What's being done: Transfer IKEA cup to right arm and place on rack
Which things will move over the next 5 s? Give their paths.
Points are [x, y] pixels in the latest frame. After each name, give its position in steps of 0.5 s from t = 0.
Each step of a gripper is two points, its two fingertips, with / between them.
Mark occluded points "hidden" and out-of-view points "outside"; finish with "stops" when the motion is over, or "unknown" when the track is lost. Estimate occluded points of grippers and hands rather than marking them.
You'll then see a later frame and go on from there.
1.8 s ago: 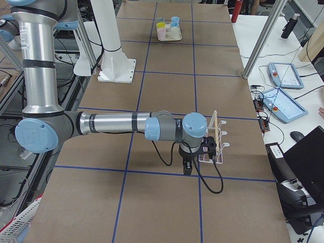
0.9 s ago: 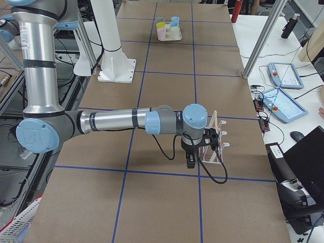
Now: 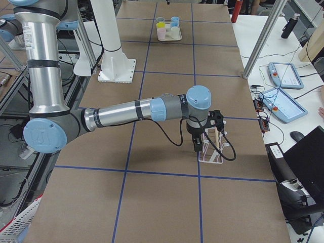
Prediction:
grey cup: [160, 22] [160, 22] [160, 22] [160, 22] [160, 22] [159, 22] [159, 21] [158, 18] [161, 11] [173, 4] hidden
robot's left gripper: [167, 1]/[168, 5] [162, 7]/[164, 11] [161, 12]/[162, 16] [160, 14]/[161, 18] [159, 16]/[160, 19] [160, 18]/[160, 21] [159, 20]/[159, 20] [156, 15]/[156, 15] [158, 8]/[158, 8] [169, 2]/[169, 2] outside
robot's right gripper: [193, 131]/[196, 148] [192, 125]/[196, 142] [192, 123]/[196, 140] [192, 123]/[196, 140] [192, 123]/[196, 140] [192, 124]/[196, 141] [192, 123]/[195, 140] [193, 120]/[197, 137] [197, 115]/[201, 132] [200, 111]/[204, 128] [201, 110]/[205, 126]

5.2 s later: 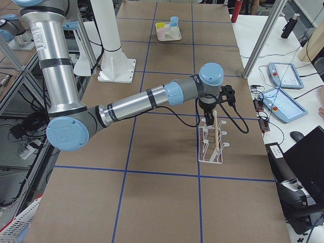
grey cup: hidden hidden [210, 29] [208, 29] [204, 27] [204, 27] [203, 29] [201, 32] [201, 34] [201, 35] [203, 37]
robot's left gripper: outside [206, 11]/[206, 11] [208, 25]/[208, 25] [202, 32]/[202, 32] [199, 31]/[200, 31] [200, 31]/[200, 30] [198, 33]/[198, 33] [196, 36]/[197, 35] [197, 37]/[197, 37] stops
robot's right gripper: [204, 107]/[208, 123] [218, 94]/[220, 110] [227, 74]/[226, 89] [221, 52]/[216, 67] [212, 38]/[206, 51] [208, 31]/[202, 44] [207, 30]/[200, 43] [206, 30]/[199, 43] [205, 31]/[199, 43] [205, 31]/[199, 44] [206, 34]/[201, 43]

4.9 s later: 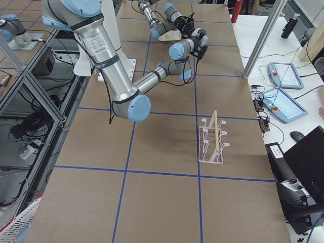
grey cup: [200, 36] [208, 38] [221, 49] [234, 70] [240, 95] [243, 116] [240, 128] [237, 139] [232, 141] [229, 144] [227, 147]
robot's left gripper: [195, 39]/[196, 38] [195, 39]/[199, 32] [197, 33]/[202, 23] [200, 17]/[204, 13] [190, 10]/[194, 9] [182, 6]/[184, 8] [181, 6]/[183, 8] stops
robot's right gripper: [205, 33]/[200, 43] [210, 34]/[205, 44] [224, 43]/[222, 54] [241, 63]/[240, 75] [247, 87]/[248, 98] [247, 116]/[249, 126] [245, 129]/[247, 140] [240, 134]/[242, 145] [235, 136]/[237, 147] [233, 133]/[236, 146] [236, 124]/[240, 138]

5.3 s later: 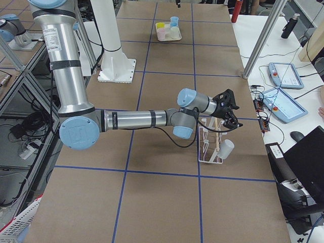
yellow cup: [160, 27] [160, 27] [160, 27] [160, 27] [160, 27] [160, 27] [160, 27] [160, 27] [160, 19] [170, 11] [182, 5]
robot's left gripper: [177, 5]/[179, 8] [168, 5]/[169, 10] [163, 12]/[164, 17] [162, 17]/[163, 21] [160, 19]/[161, 24] [160, 21]/[160, 25] [160, 23]/[161, 26] [160, 24]/[160, 25] [160, 15]/[160, 16] [165, 4]/[165, 4] [182, 0]/[182, 0]
robot's right gripper: [238, 108]/[241, 124] [228, 76]/[228, 92] [217, 63]/[216, 79] [212, 58]/[210, 74] [211, 57]/[209, 73] [210, 57]/[208, 73] [210, 58]/[208, 74] [210, 58]/[208, 74] [209, 58]/[207, 74] [206, 58]/[204, 73] [204, 57]/[202, 72]

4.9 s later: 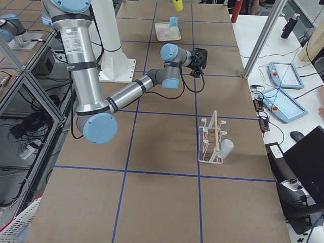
yellow cup: [178, 5] [193, 5] [194, 11] [191, 18] [188, 22] [186, 25] [184, 29] [185, 31] [191, 35] [207, 46] [223, 63]
robot's left gripper: [177, 1]/[177, 1] [192, 1]/[192, 1] [194, 11]/[194, 11] [188, 21]/[188, 21] [183, 24]/[183, 23] [181, 29]/[181, 28] [179, 32]/[179, 31] [178, 34]/[178, 33] [176, 35]/[179, 29] [175, 35]/[179, 23] [180, 31]/[183, 26]
robot's right gripper: [205, 58]/[203, 73] [203, 49]/[199, 64] [197, 37]/[192, 51] [191, 25]/[186, 39] [188, 24]/[183, 37] [188, 24]/[182, 37] [188, 25]/[183, 39] [188, 26]/[183, 39] [194, 29]/[191, 39] [211, 40]/[208, 51] [226, 58]/[225, 70]

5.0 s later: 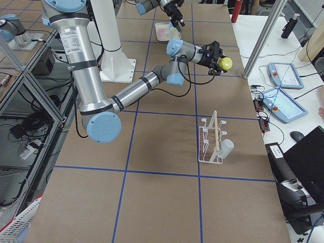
yellow cup: [223, 64] [232, 89] [234, 103] [234, 114] [235, 125] [232, 128] [229, 132] [226, 135] [224, 138] stops
robot's left gripper: [180, 31]/[184, 26] [185, 22]/[187, 23] [186, 16]/[188, 20] [186, 16]/[187, 19] [185, 16]/[187, 20] [185, 16]/[187, 20] [185, 16]/[187, 20] [185, 16]/[187, 20] [185, 16]/[187, 20] [182, 14]/[183, 19] [171, 14]/[171, 20]
robot's right gripper: [227, 59]/[226, 71] [236, 85]/[235, 94] [243, 104]/[243, 113] [242, 115]/[242, 124] [239, 121]/[239, 130] [236, 124]/[236, 133] [233, 126]/[233, 135] [230, 128]/[230, 137] [230, 124]/[231, 136] [237, 102]/[238, 116] [225, 68]/[223, 83]

